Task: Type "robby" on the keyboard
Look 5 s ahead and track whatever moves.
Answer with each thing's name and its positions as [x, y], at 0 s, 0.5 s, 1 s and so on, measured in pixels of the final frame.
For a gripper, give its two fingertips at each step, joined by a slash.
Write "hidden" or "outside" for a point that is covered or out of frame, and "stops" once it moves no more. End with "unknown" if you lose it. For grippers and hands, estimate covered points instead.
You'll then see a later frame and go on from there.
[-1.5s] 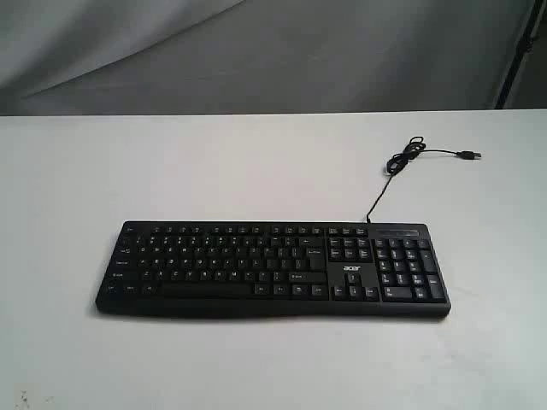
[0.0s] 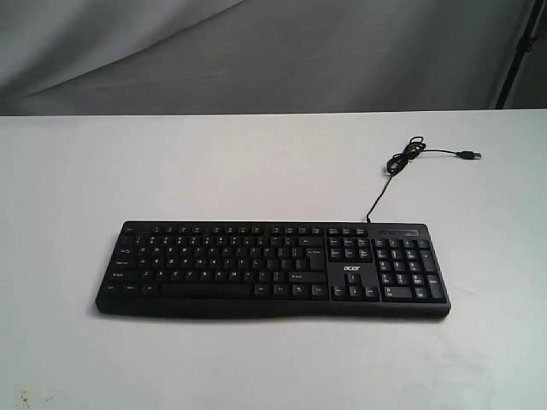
robot's right gripper: outside outside outside outside [272, 7]/[272, 7] [260, 55]/[260, 55] [237, 120]/[237, 120] [191, 141]/[191, 141] [171, 211]/[171, 211] [161, 224]/[161, 224] [162, 224]/[162, 224]

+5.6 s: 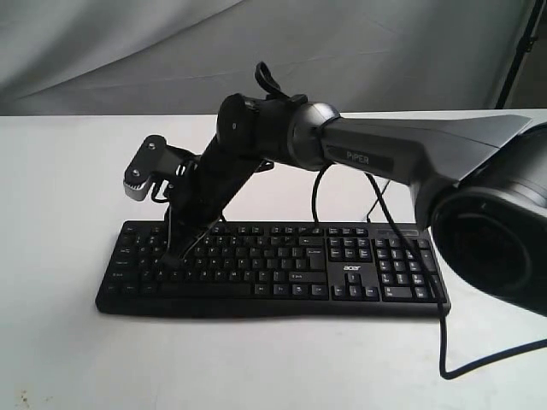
robot's right gripper: [167, 236]/[167, 236] [176, 235]/[176, 235] [177, 243]/[177, 243] [177, 244]/[177, 244] [175, 236]/[175, 236] [217, 235]/[217, 235] [246, 235]/[246, 235] [247, 238]/[247, 238] [246, 238]/[246, 238] [247, 242]/[247, 242] [247, 243]/[247, 243]

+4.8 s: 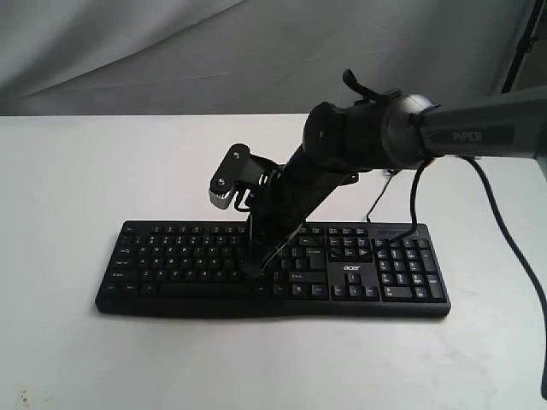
robot's right gripper: [247, 243]/[247, 243] [248, 247]/[248, 247] [239, 242]/[239, 242] [193, 269]/[193, 269] [185, 272]/[185, 272] [190, 266]/[190, 266] [193, 260]/[193, 260] stops

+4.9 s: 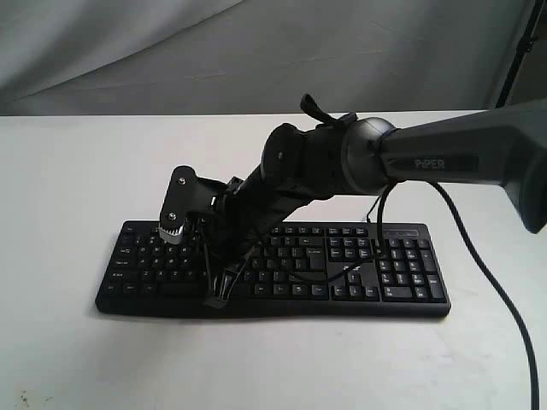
robot's right gripper: [195, 261]/[195, 261] [197, 267]/[197, 267] [192, 252]/[192, 252] [197, 272]/[197, 272] [193, 255]/[193, 255] [201, 245]/[201, 245] [205, 240]/[205, 240] [204, 239]/[204, 239] [206, 246]/[206, 246] [206, 246]/[206, 246] [187, 180]/[187, 180]

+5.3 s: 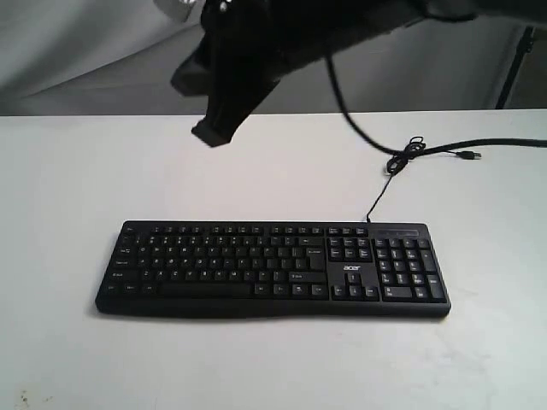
robot's right gripper: [180, 74]/[180, 74] outside outside outside outside outside outside outside outside outside outside

